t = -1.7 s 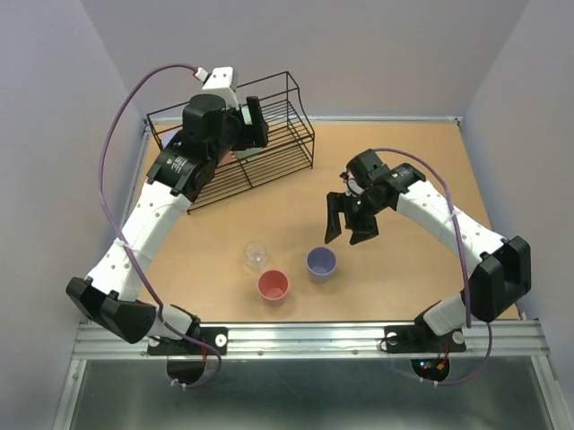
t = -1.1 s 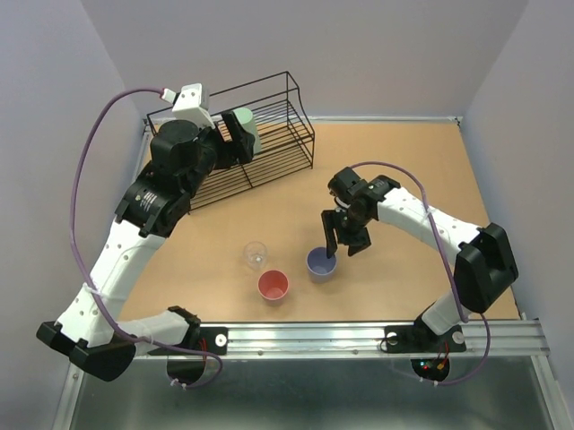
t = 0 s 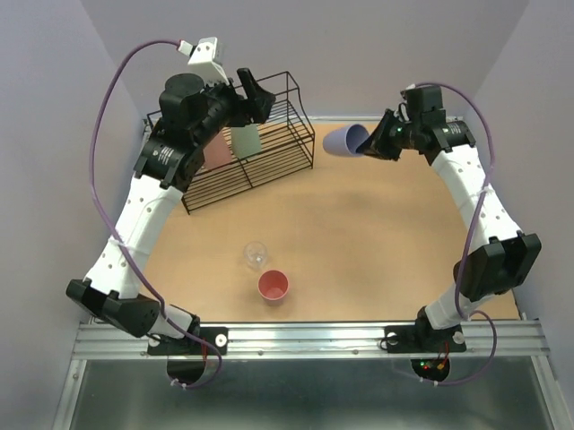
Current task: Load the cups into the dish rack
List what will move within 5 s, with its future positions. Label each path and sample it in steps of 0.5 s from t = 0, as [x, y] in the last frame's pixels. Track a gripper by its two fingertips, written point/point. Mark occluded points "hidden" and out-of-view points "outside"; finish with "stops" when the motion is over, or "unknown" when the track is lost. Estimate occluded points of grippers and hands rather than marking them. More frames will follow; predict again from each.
lavender plastic cup: [346, 141] [335, 106] [325, 80] [321, 84] [319, 83] [321, 84] [309, 84] [234, 76] [175, 76] [168, 96] [172, 97]
robot's left gripper: [244, 96]/[273, 94] [275, 79]/[285, 76] [288, 71]/[288, 72] [298, 70]/[300, 70] [301, 68]/[306, 68] [307, 68]/[310, 70] [309, 71]/[311, 74] [214, 66]/[224, 65] [152, 65]/[172, 61] [148, 87]/[169, 83] [153, 85]/[173, 81]
robot's right gripper: [356, 151]/[356, 151] [334, 94]/[334, 94] [330, 93]/[330, 93] [323, 96]/[323, 96] [320, 98]/[320, 98] [320, 96]/[320, 96] [318, 97]/[318, 97] [320, 108]/[313, 125] [318, 115]/[313, 133] [318, 119]/[314, 137] [316, 122]/[313, 140]

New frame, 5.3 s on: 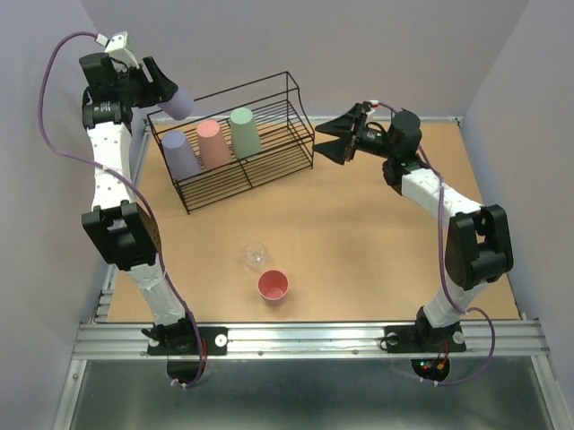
coral red plastic cup: [274, 288] [274, 288] [274, 288] [274, 288] [274, 288] [274, 288] [274, 288] [274, 288] [274, 288] [274, 285] [281, 244]
robot's left gripper: [156, 91]/[175, 86] [162, 93]/[182, 90] [164, 94]/[185, 91] [165, 95]/[187, 92] [161, 99]/[188, 95] [156, 99]/[184, 94] [137, 80]/[168, 72] [137, 86]/[169, 74] [152, 111]/[184, 100] [148, 118]/[182, 109] [143, 109]/[177, 98]
robot's right gripper: [316, 127]/[313, 145] [316, 129]/[313, 147] [315, 131]/[313, 149] [315, 132]/[313, 150] [315, 132]/[313, 150] [314, 133]/[313, 151] [312, 145]/[315, 162] [276, 228]/[293, 230] [280, 280]/[296, 275] [287, 279]/[289, 278] [305, 249]/[305, 249]

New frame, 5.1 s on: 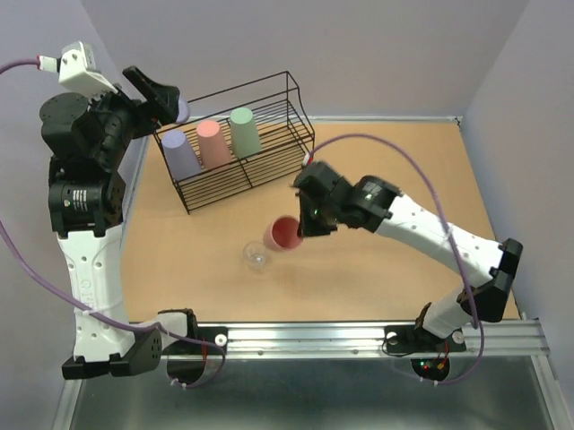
coral red plastic cup: [283, 234] [273, 76] [238, 72] [224, 64] [210, 31] [222, 47] hidden hidden [216, 88] [215, 95] [214, 97]
robot's left gripper: [143, 101]/[177, 90] [211, 81]/[215, 64] [224, 69]/[213, 56] [225, 64]/[217, 54] [199, 23]/[213, 17] [214, 45]/[241, 49] [214, 66]/[240, 74] [214, 77]/[239, 86] [207, 80]/[233, 88] [201, 75]/[232, 82] [194, 53]/[229, 58]
robot's right gripper: [302, 231]/[302, 231] [296, 86]/[296, 86] [258, 78]/[258, 78] [247, 81]/[247, 81] [276, 122]/[290, 126] [308, 130]/[324, 134] [311, 140]/[329, 146] [312, 141]/[329, 147] stops

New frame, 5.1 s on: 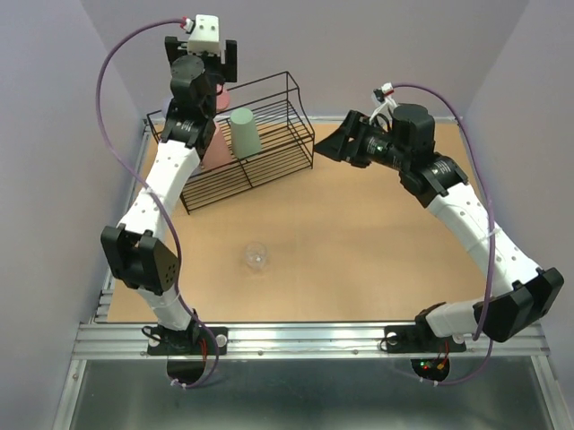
small clear glass: [256, 256] [256, 256] [256, 256] [256, 256] [256, 254] [253, 256] [255, 256] [255, 256] [255, 255] [256, 249] [265, 235]
robot's left gripper: [187, 48]/[224, 50] [150, 72]/[189, 60] [158, 128]/[193, 113] [168, 142]/[201, 128] [177, 145]/[209, 133] [181, 155]/[214, 147] [215, 229]/[243, 223] [227, 255]/[251, 247] [230, 252]/[248, 247] [245, 250]/[245, 250] [256, 230]/[256, 230]
robot's right gripper: [314, 147]/[330, 151] [278, 223]/[297, 222] [264, 250]/[281, 247] [259, 255]/[269, 253] [267, 251]/[267, 251] [254, 248]/[272, 245] [317, 195]/[339, 201] [339, 235]/[360, 244] [338, 233]/[359, 242] [337, 235]/[358, 244] [332, 224]/[354, 238]

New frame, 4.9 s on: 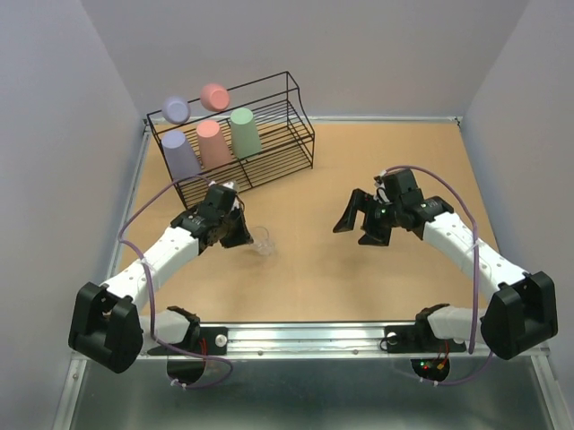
small clear glass: [263, 241] [275, 209] [288, 177] [286, 167] [286, 158] [290, 144] [300, 105] [297, 102] [285, 123] [286, 125] hidden
robot's left gripper: [251, 241]/[251, 241] [271, 192]/[271, 192] [275, 174]/[275, 174] [271, 162]/[271, 162] [275, 157]/[275, 157] [267, 157]/[281, 155] [235, 161]/[261, 157] [211, 176]/[238, 171] [212, 182]/[239, 178] [213, 188]/[240, 184] [213, 190]/[240, 186]
robot's right gripper: [334, 231]/[357, 242] [334, 183]/[339, 206] [325, 157]/[320, 185] [301, 136]/[293, 164] [289, 144]/[285, 161] [289, 141]/[284, 157] [303, 89]/[302, 104] [297, 87]/[309, 94] [277, 117]/[293, 119] [285, 117]/[301, 118] [283, 117]/[300, 117]

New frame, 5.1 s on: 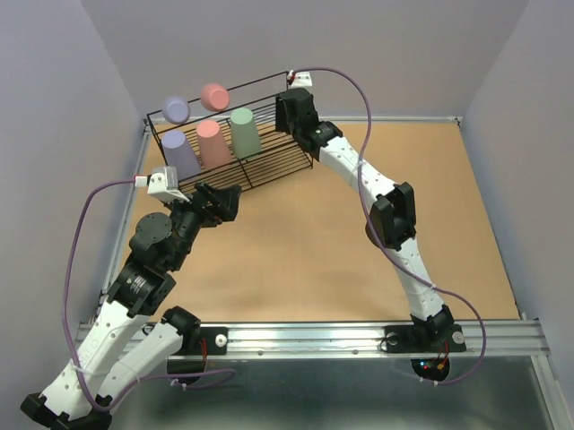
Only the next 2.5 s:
robot's left gripper: [213, 190]/[240, 186] [212, 190]/[239, 186] [212, 189]/[240, 186] [211, 187]/[241, 184] [203, 180]/[233, 172] [181, 201]/[212, 193]
robot's right gripper: [282, 118]/[298, 117] [273, 132]/[300, 128] [278, 113]/[308, 111] [324, 155]/[356, 158] [371, 180]/[399, 188] [380, 214]/[402, 224]

